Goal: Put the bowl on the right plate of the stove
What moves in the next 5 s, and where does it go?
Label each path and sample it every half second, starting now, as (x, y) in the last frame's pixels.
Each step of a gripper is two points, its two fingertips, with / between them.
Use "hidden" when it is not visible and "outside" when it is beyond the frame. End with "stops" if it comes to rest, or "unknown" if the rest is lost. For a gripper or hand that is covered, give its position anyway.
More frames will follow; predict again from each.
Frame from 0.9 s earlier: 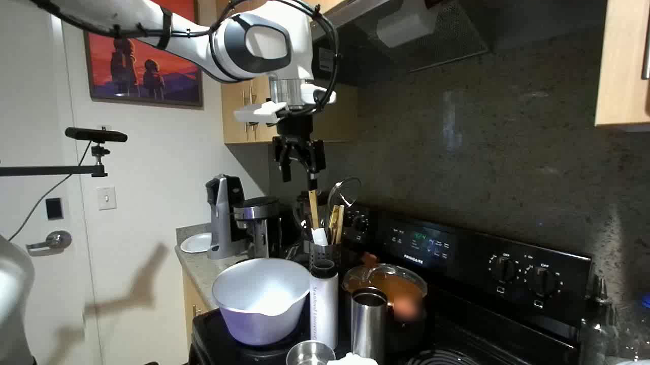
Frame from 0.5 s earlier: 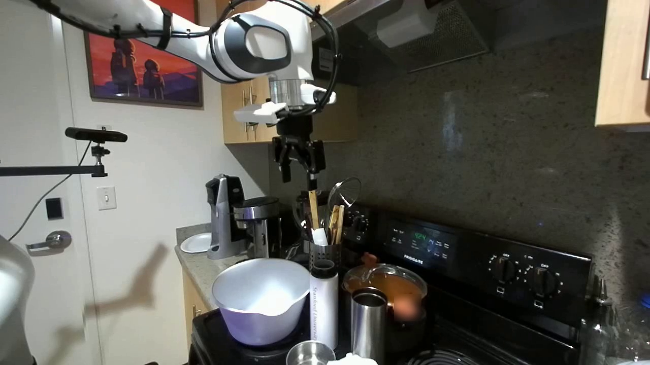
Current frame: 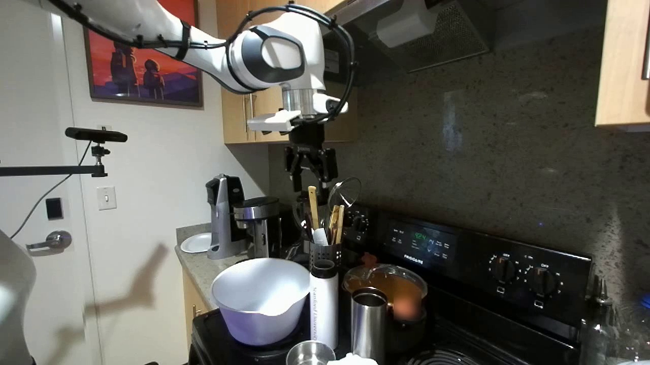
gripper: (325, 198)/(299, 191) (395, 223)/(364, 218) (459, 270)/(416, 260) (458, 316)/(411, 298) outside/(412, 341) outside/(387, 364) outside outside outside outside (411, 359)/(406, 356)

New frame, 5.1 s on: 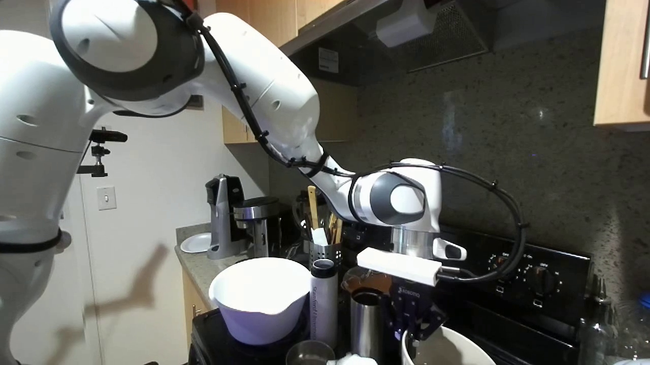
white bowl: (447, 358) (433, 362) hidden hidden hidden hidden hidden hidden hidden hidden hidden
gripper: (411, 357)/(406, 355) outside outside outside outside outside outside outside outside outside (369, 292)/(334, 280)

